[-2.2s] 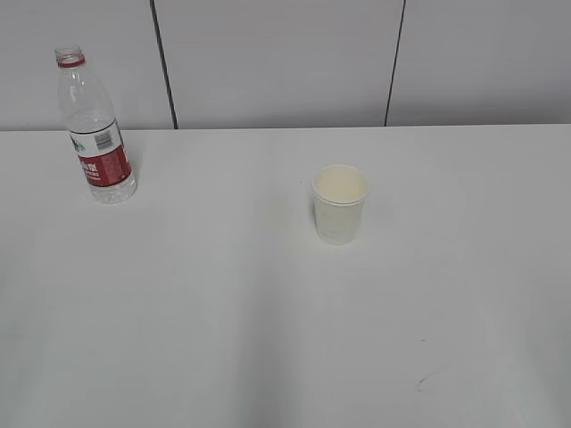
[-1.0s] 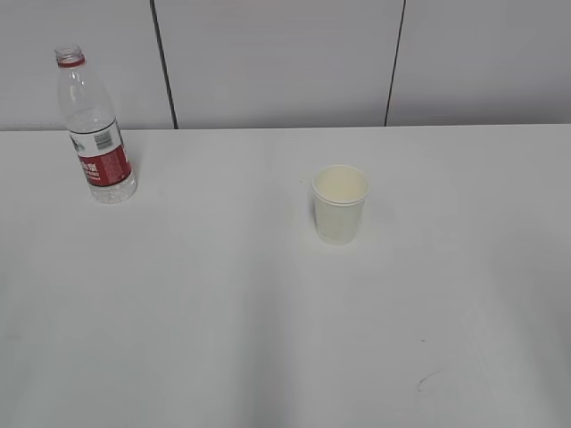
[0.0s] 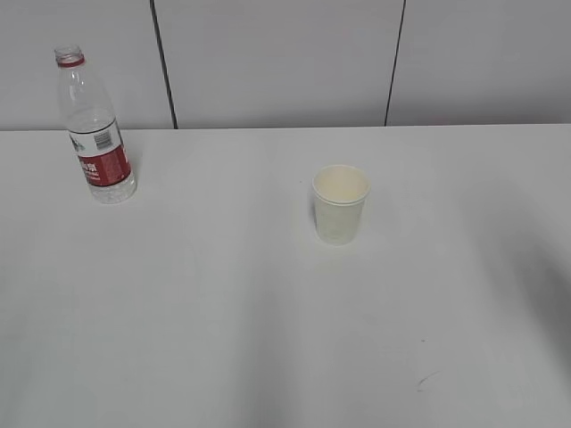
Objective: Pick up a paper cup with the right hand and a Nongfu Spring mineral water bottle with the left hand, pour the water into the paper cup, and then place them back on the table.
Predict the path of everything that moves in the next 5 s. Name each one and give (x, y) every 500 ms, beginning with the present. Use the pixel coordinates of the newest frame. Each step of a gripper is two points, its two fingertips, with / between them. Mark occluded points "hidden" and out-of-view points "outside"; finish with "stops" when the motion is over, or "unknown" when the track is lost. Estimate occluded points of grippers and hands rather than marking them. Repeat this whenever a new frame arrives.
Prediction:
white paper cup: (340, 204) (340, 204) (340, 204) (340, 204) (340, 204) (340, 204) (340, 204) (340, 204) (339, 204) (336, 202) (331, 197)
robot's right gripper: outside outside outside (550, 164)/outside (462, 203)/(510, 186) (407, 235)/(447, 217) (369, 249)/(412, 230) (353, 265)/(398, 248) (331, 237)/(375, 224) (318, 218)/(361, 206) (308, 206)/(350, 196)

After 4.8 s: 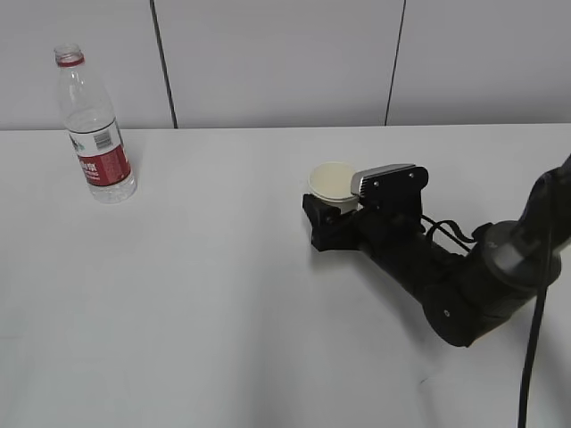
white paper cup: (335, 201) (326, 191) (317, 181) (308, 171) (301, 174) (299, 178) (299, 181) (300, 186) stops
robot's left gripper: outside outside outside outside outside outside (16, 148)/(70, 150) (64, 152)/(112, 154) (83, 137)/(128, 137) (93, 138)/(134, 138) (101, 138)/(131, 139)
robot's right gripper: (311, 203)/(354, 192) (310, 210)/(348, 200) (304, 209)/(334, 199) (286, 181)/(316, 167) (278, 182)/(308, 168) (276, 187)/(305, 173) (277, 193)/(306, 178) (279, 199)/(308, 185) stops

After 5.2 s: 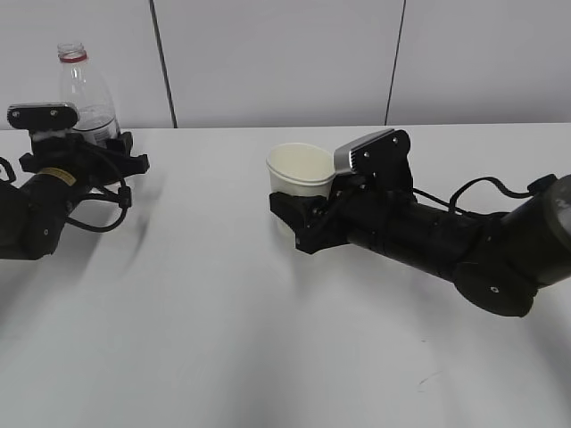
clear water bottle with red label: (96, 126) (120, 123) (162, 118) (175, 116) (182, 115) (185, 115) (185, 117) (186, 117) (188, 114) (190, 118) (191, 119)
white paper cup: (301, 189) (294, 196) (280, 211) (267, 210) (255, 204) (253, 193) (260, 185) (261, 191) (262, 194) (259, 199) (263, 199)
robot's left gripper: (103, 136)/(129, 136) (135, 135)/(159, 141) (175, 121)/(195, 137) (179, 98)/(198, 120) (191, 101)/(207, 127) (189, 98)/(203, 125) (184, 98)/(196, 126) (185, 96)/(195, 125) (188, 87)/(197, 116) stops
robot's right gripper: (279, 200)/(308, 185) (269, 216)/(296, 196) (259, 230)/(284, 207) (246, 214)/(270, 192) (235, 221)/(257, 196) (235, 207)/(259, 184) (242, 196)/(267, 175) (246, 205)/(271, 184) (247, 207)/(272, 185) (244, 213)/(268, 190) (249, 212)/(274, 191)

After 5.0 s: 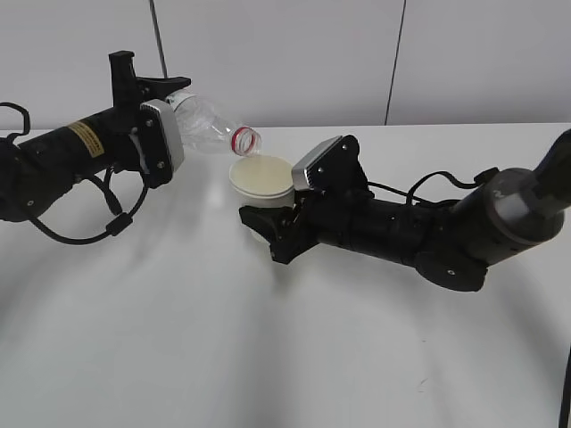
clear water bottle with red label: (191, 119) (192, 119) (193, 119) (194, 119) (194, 118) (194, 118) (196, 116) (198, 112) (201, 108) (196, 110) (188, 113)
white paper cup: (263, 199) (263, 200) (263, 201) (263, 202) (263, 202) (262, 204) (262, 202) (263, 198) (263, 194) (290, 190) (325, 186)
robot's left gripper: (189, 86)/(195, 114) (190, 85)/(195, 114) (190, 83)/(195, 112) (191, 83)/(194, 112) (188, 81)/(193, 110) (189, 81)/(193, 110) (189, 81)/(193, 109) (189, 81)/(193, 109) (194, 79)/(204, 108) (178, 87)/(198, 109) (177, 117)/(200, 130)
robot's right gripper: (249, 212)/(274, 191) (250, 214)/(275, 192) (250, 215)/(274, 193) (250, 215)/(274, 193) (250, 216)/(274, 194) (250, 217)/(274, 195) (250, 218)/(274, 195) (250, 218)/(274, 196) (250, 212)/(274, 190) (269, 189)/(295, 172) (339, 164)/(366, 152)

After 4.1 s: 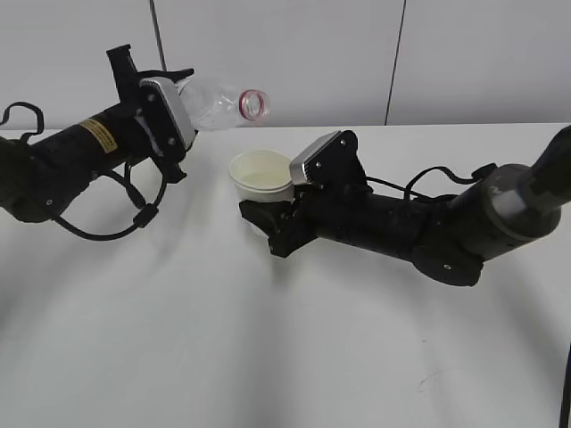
clear water bottle with red label: (202, 107) (194, 111) (186, 114) (179, 118) (179, 117) (181, 116) (183, 119) (187, 130) (190, 145) (188, 148) (186, 148)
white paper cup: (263, 193) (298, 189) (333, 185) (368, 181) stops
robot's left gripper: (193, 77)/(205, 106) (177, 97)/(198, 117) (178, 121)/(200, 131) (188, 128)/(207, 139) (191, 128)/(210, 140) (194, 128)/(213, 140) (196, 127)/(214, 139) (204, 144)/(221, 155) (206, 155)/(223, 164) (200, 151)/(224, 164) (182, 151)/(210, 164)
robot's right gripper: (250, 206)/(274, 185) (286, 181)/(313, 166) (349, 162)/(376, 152) (353, 189)/(378, 180) (349, 193)/(378, 181) (352, 205)/(386, 193) (373, 238)/(410, 225) (403, 162)/(447, 146) (405, 131)/(449, 116) (404, 139)/(447, 123) (403, 143)/(445, 127)

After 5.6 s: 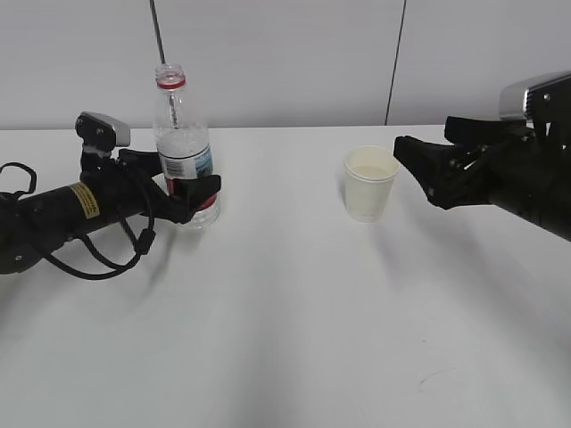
robot's left gripper: (183, 161)/(213, 178) (179, 174)/(209, 187) (165, 165)/(197, 179) (117, 159)/(155, 166) (67, 140)/(106, 147) (76, 165)/(111, 165) (31, 135)/(70, 136) outside/(10, 153) (3, 131)/(45, 144) outside/(20, 97) (3, 98)/(42, 108)
robot's right gripper: (402, 146)/(444, 131) (402, 146)/(444, 131) (400, 146)/(441, 130) (397, 178)/(437, 162) (403, 186)/(447, 166) (454, 260)/(501, 236) (423, 235)/(466, 212) (421, 237)/(465, 214) (438, 257)/(483, 234) (521, 220)/outside outside

